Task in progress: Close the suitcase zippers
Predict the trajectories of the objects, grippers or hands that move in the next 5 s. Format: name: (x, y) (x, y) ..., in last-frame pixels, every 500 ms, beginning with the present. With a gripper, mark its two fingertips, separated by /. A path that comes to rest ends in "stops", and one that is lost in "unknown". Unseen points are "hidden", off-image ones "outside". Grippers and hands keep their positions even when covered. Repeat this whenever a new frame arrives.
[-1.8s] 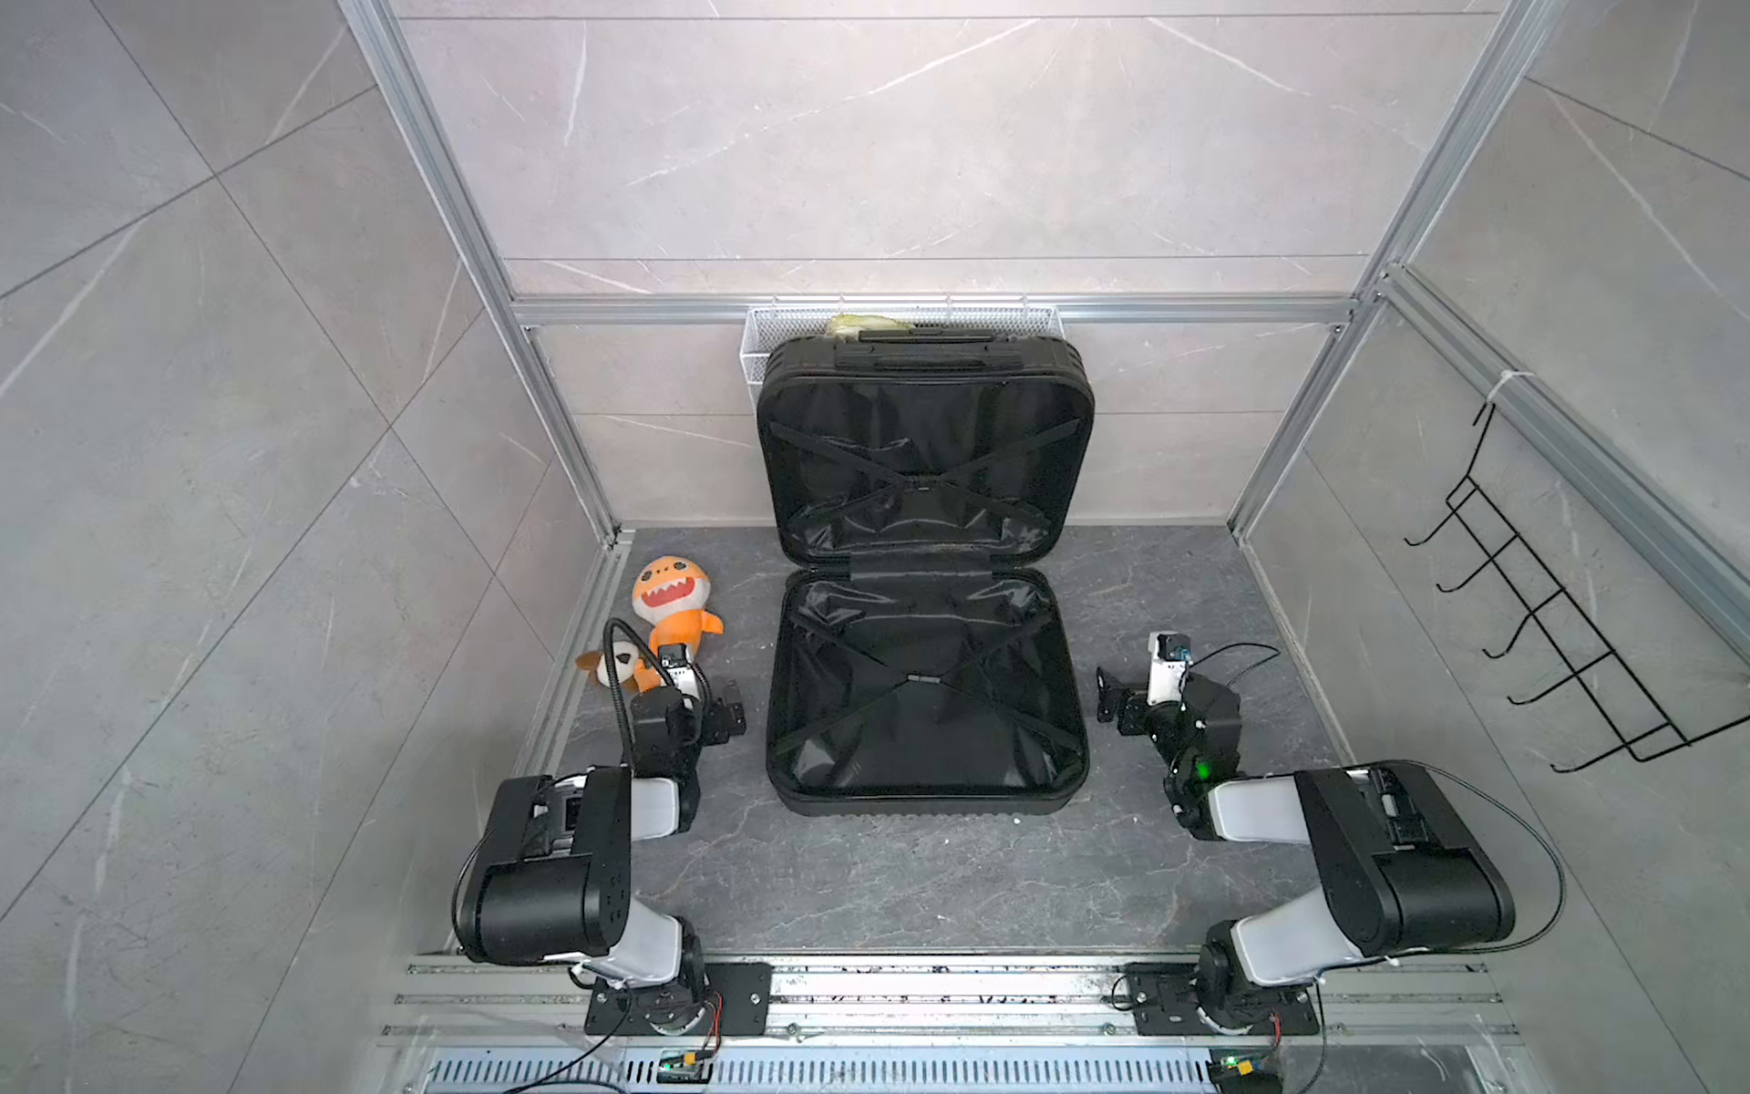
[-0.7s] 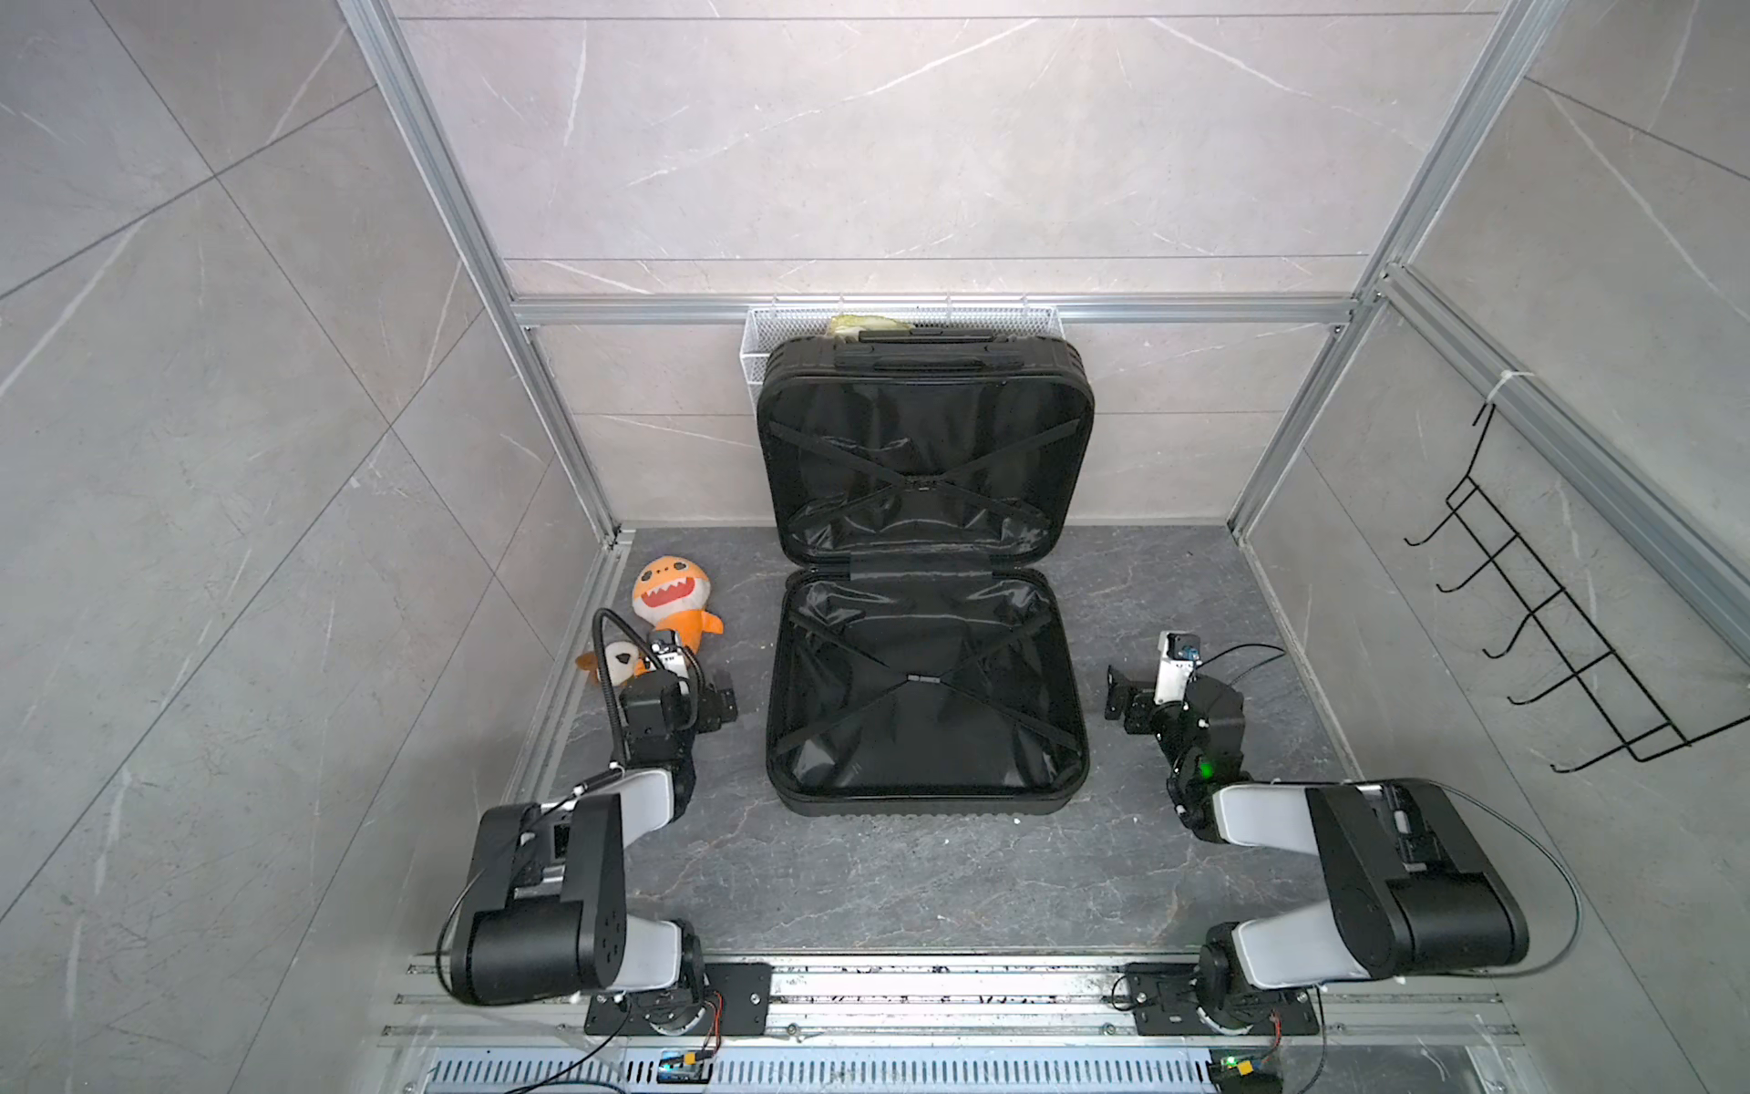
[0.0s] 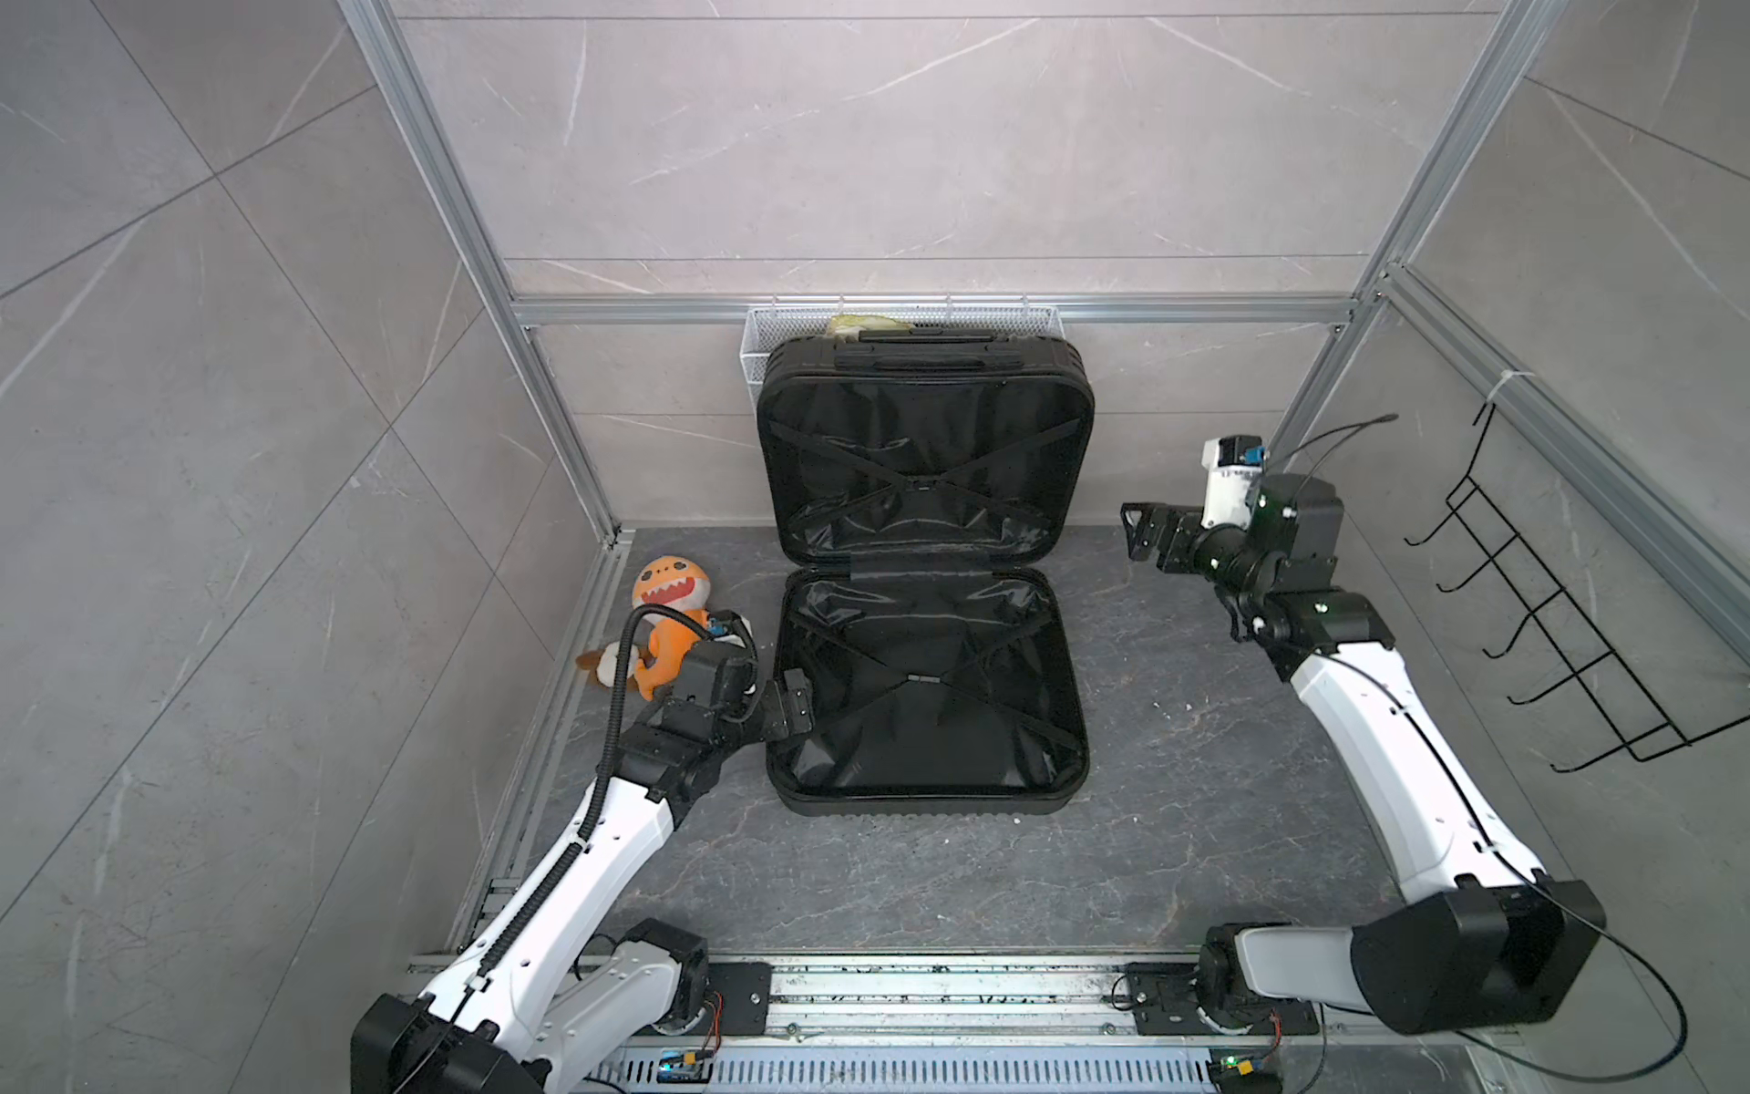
black hard-shell suitcase: (924, 572) (926, 572) (930, 569) (938, 563) (943, 571) (939, 576) (953, 611) (960, 626) (960, 626) (943, 613) (909, 604)
robot's left gripper: (739, 700)/(807, 687) (747, 760)/(803, 746) (777, 763)/(783, 761) (786, 746)/(791, 744) (795, 725)/(800, 723) (763, 709)/(796, 698) (724, 722)/(762, 712) (780, 724)/(815, 723) (904, 782)/(933, 796) (847, 738)/(881, 742) (762, 717)/(801, 707)
robot's right gripper: (1125, 510)/(1193, 512) (1078, 446)/(1142, 443) (1061, 423)/(1109, 417) (1082, 409)/(1111, 404) (1084, 476)/(1113, 469) (1086, 506)/(1117, 500) (1132, 614)/(1168, 611) (1149, 626)/(1183, 627) (1094, 546)/(1134, 547) (1082, 590)/(1120, 591) (1018, 655)/(1055, 651)

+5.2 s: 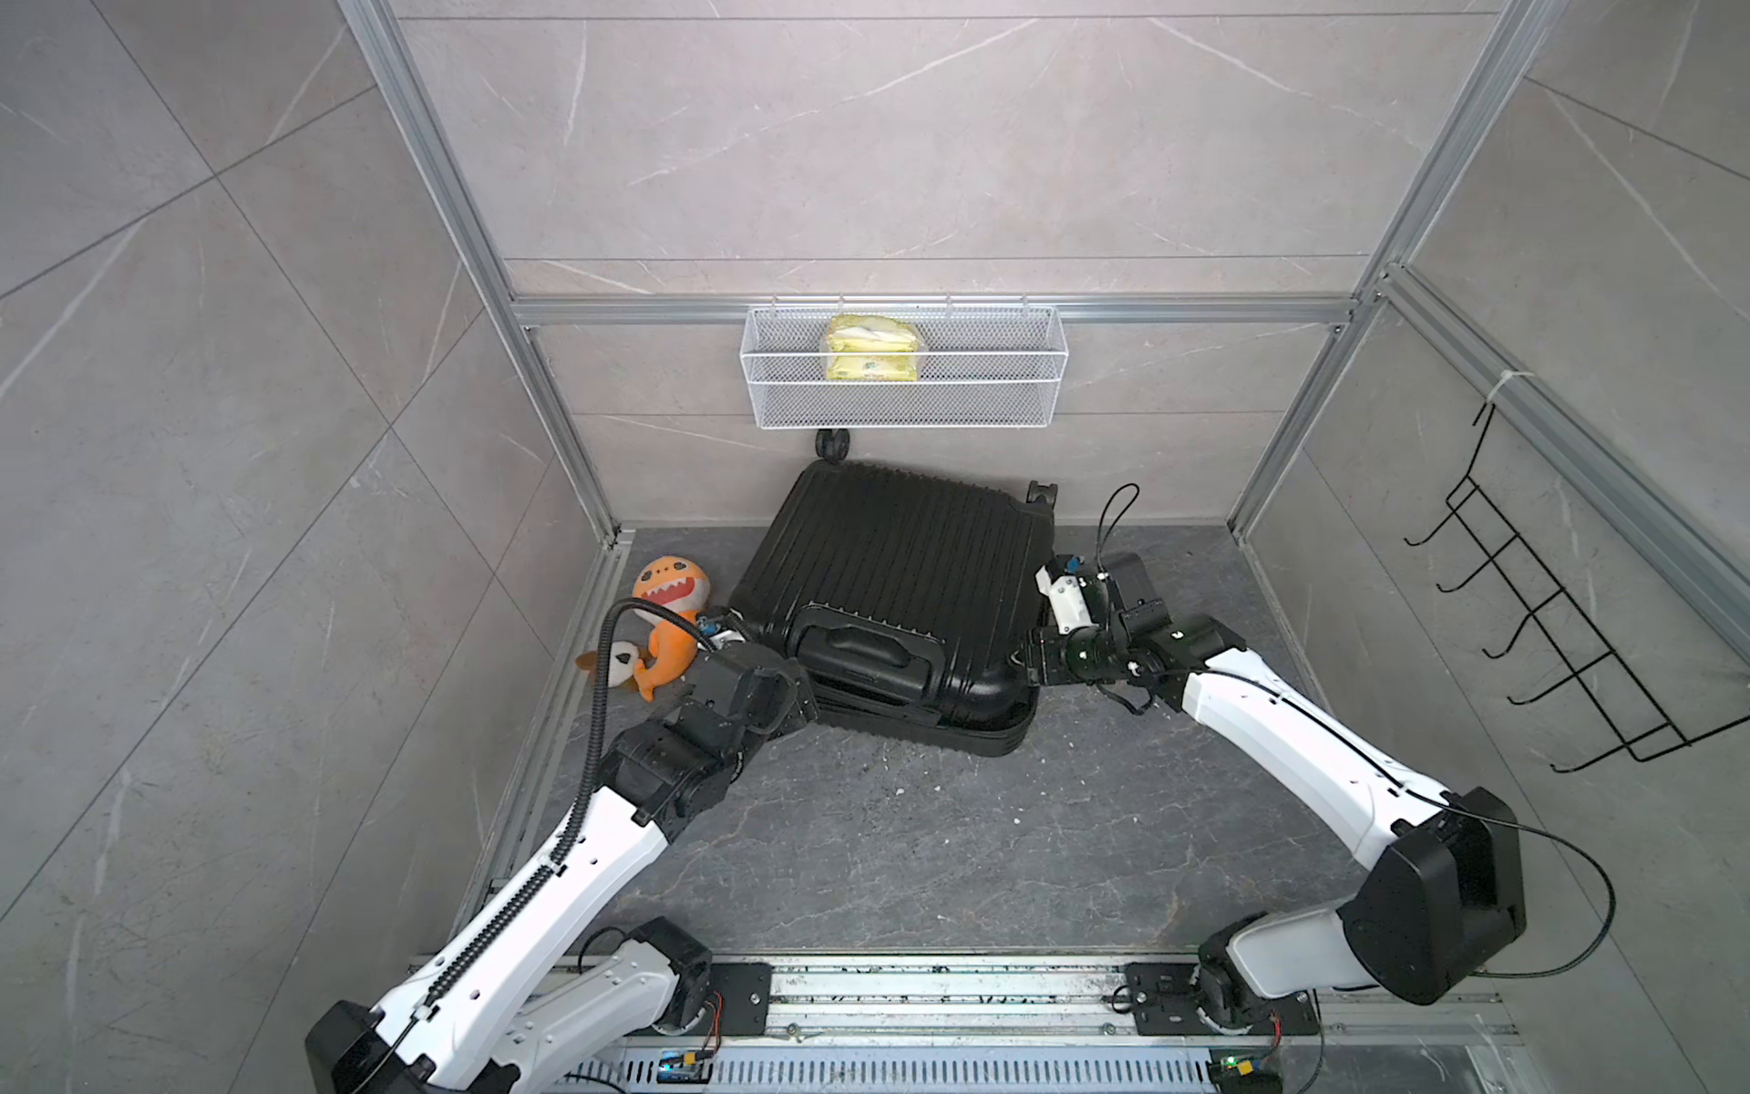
black hard-shell suitcase: (894, 604) (894, 604) (895, 604) (904, 605) (902, 624) (891, 648) (886, 654) (880, 652) (874, 651) stops
robot's left gripper: (755, 696)/(806, 677) (813, 695)/(851, 653) (849, 687)/(879, 649) (839, 669)/(852, 652) (772, 647)/(790, 637) (753, 638)/(773, 634) (755, 623)/(773, 622) (748, 613)/(766, 612) stops
robot's right gripper: (1010, 658)/(1047, 655) (1061, 655)/(1109, 652) (1076, 651)/(1127, 648) (1100, 650)/(1154, 649) (1125, 682)/(1179, 687) (1093, 718)/(1137, 716) (1060, 751)/(1084, 745) (1026, 765)/(1043, 756) (1012, 774)/(1026, 762) stops

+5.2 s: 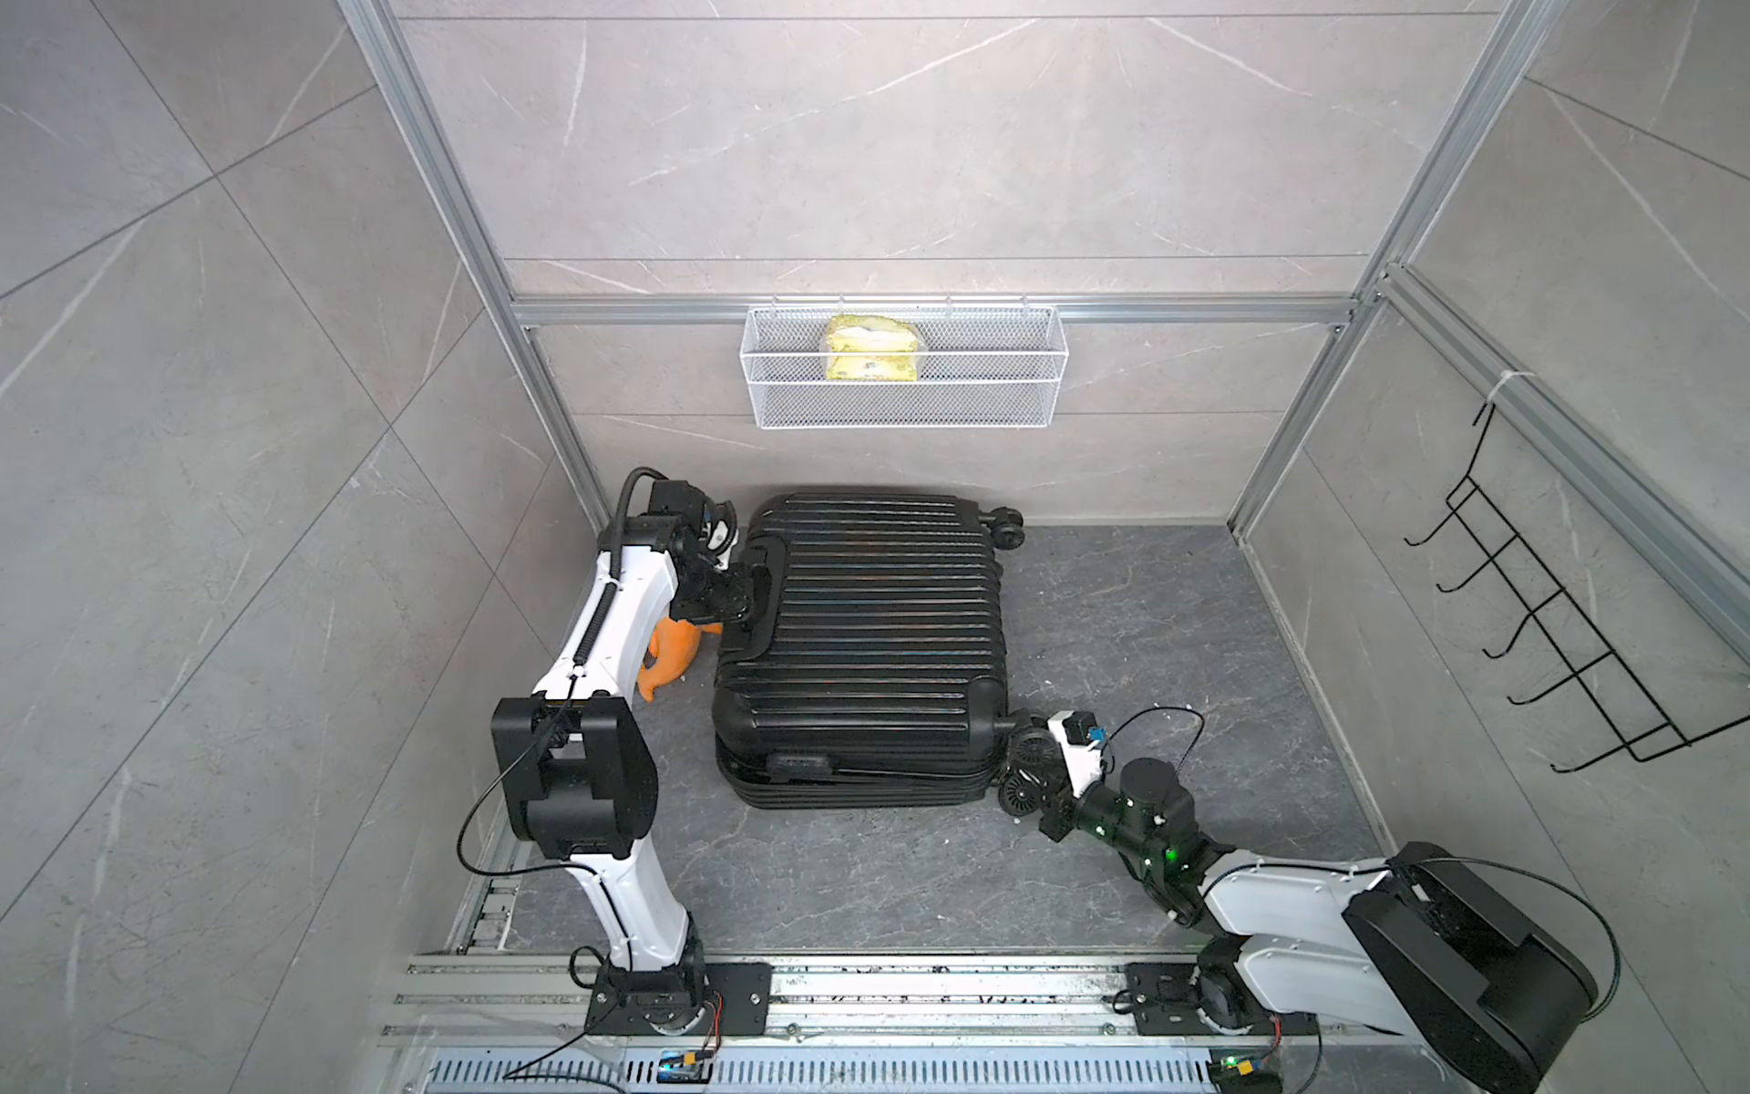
robot's left gripper: (736, 613)/(753, 611) (724, 614)/(742, 610) (726, 607)/(743, 603) (738, 586)/(755, 584) (738, 590)/(766, 587) (740, 586)/(775, 582) (746, 581)/(760, 581) stops
robot's right gripper: (1014, 764)/(1014, 763) (1012, 767)/(1030, 753) (999, 757)/(1019, 738) (996, 764)/(1013, 747) (1001, 754)/(1019, 738) (1001, 753)/(1020, 737) (1002, 756)/(1020, 741) (1001, 754)/(1017, 741) (995, 740)/(1007, 730) stops

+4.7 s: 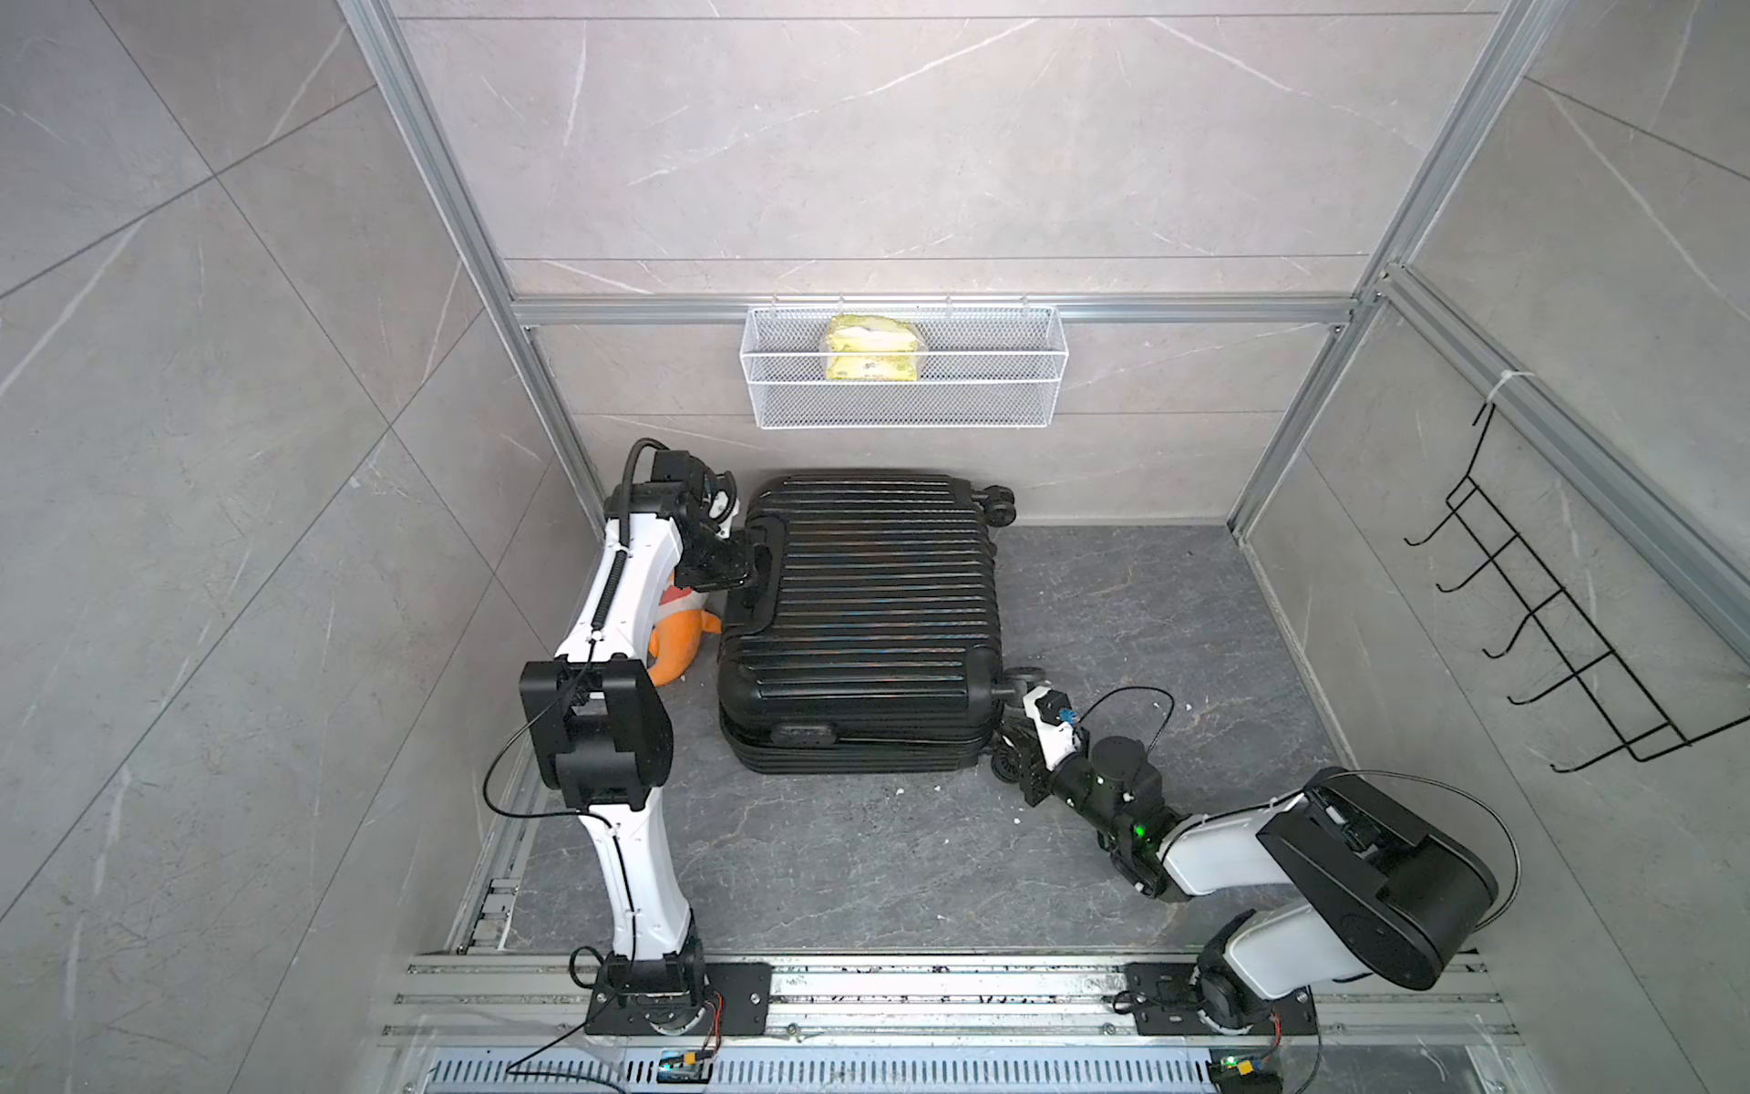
black hard-shell suitcase: (861, 621) (859, 621) (859, 621) (856, 618) (859, 621) (861, 628) (877, 640) (920, 651) (944, 646) (962, 636) (961, 635)
robot's left gripper: (746, 583)/(762, 581) (742, 583)/(758, 581) (742, 583)/(758, 581) (739, 583)/(755, 580) (740, 585)/(757, 582) (737, 589)/(754, 584) (747, 606)/(765, 599) (782, 638)/(800, 628) (838, 663)/(854, 649) stops
robot's right gripper: (998, 728)/(1008, 721) (996, 724)/(1007, 717) (996, 726)/(1008, 718) (998, 717)/(1000, 716) (998, 729)/(999, 728) (989, 760)/(989, 759) (964, 784)/(965, 783) (930, 806)/(930, 805) (873, 844)/(873, 843) (921, 815)/(924, 811) (996, 802)/(1022, 783)

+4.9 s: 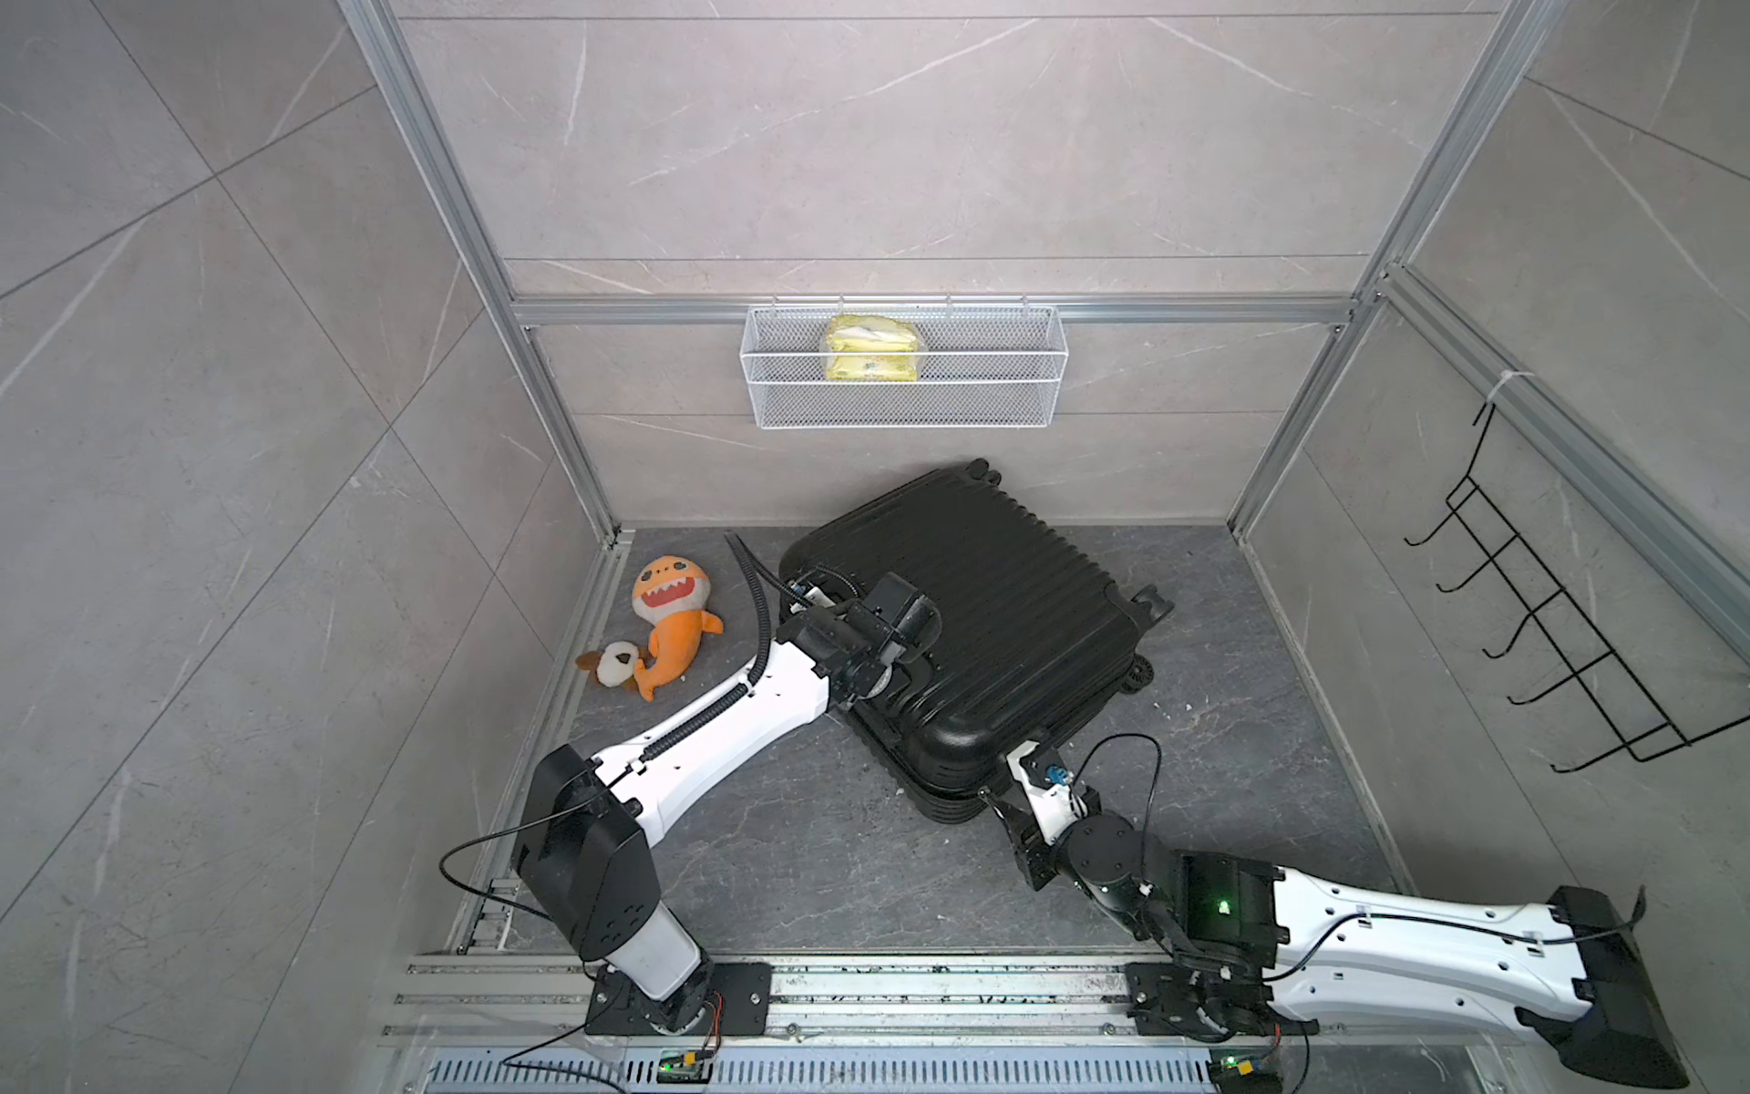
robot's right gripper: (989, 797)/(1011, 779) (981, 827)/(1010, 802) (961, 822)/(992, 796) (978, 805)/(994, 795) (976, 804)/(977, 804) (967, 818)/(996, 794) (980, 811)/(1005, 795) (985, 806)/(991, 802) (977, 817)/(978, 816) (977, 833)/(1001, 813) (988, 818)/(1017, 801)

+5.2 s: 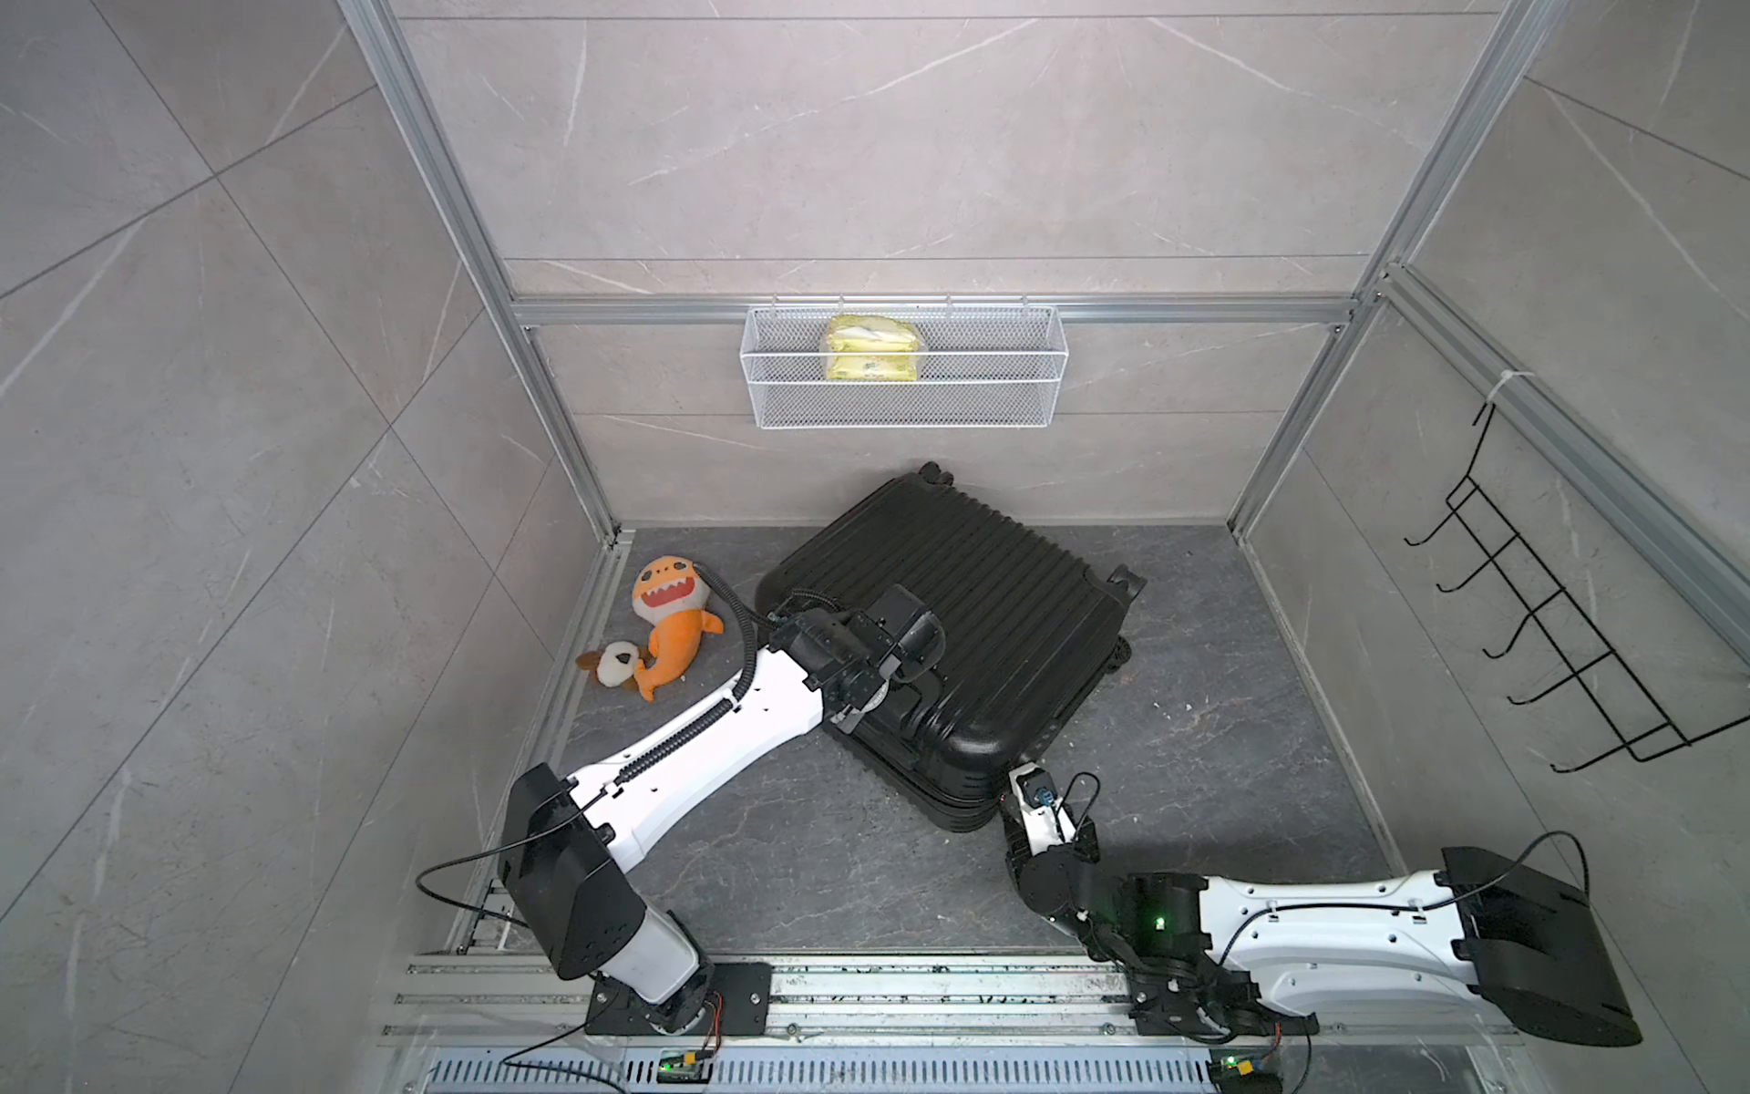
robot's left gripper: (843, 684)/(856, 666) (841, 686)/(854, 668) (841, 686)/(854, 668) (840, 686)/(854, 668) (835, 688)/(848, 670) (833, 690)/(846, 672) (825, 687)/(863, 626) (824, 573)/(901, 583) (854, 630)/(863, 698) (898, 663)/(891, 724) (896, 685)/(888, 722)
robot's right gripper: (1002, 807)/(1027, 795) (996, 806)/(1023, 793) (997, 798)/(1023, 786) (996, 796)/(997, 795) (984, 821)/(985, 820) (952, 834)/(952, 833) (961, 826)/(962, 825) (1011, 817)/(1012, 816) stops

